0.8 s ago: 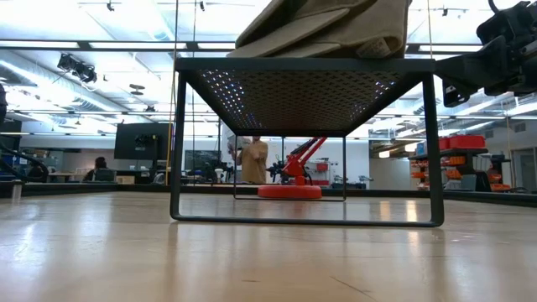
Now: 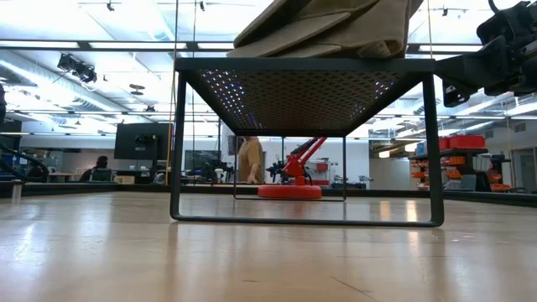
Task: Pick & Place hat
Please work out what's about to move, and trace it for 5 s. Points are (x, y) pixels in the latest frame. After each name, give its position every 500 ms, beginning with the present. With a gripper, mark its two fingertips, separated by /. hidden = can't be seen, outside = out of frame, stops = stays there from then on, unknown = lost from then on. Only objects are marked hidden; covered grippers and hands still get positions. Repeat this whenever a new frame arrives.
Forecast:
robot's left gripper: outside outside outside outside (189, 22)/(189, 22) (163, 62)/(162, 62) (156, 91)/(155, 90) (146, 102)/(146, 102) (141, 84)/(141, 84) (135, 73)/(134, 73) (132, 79)/(131, 79)

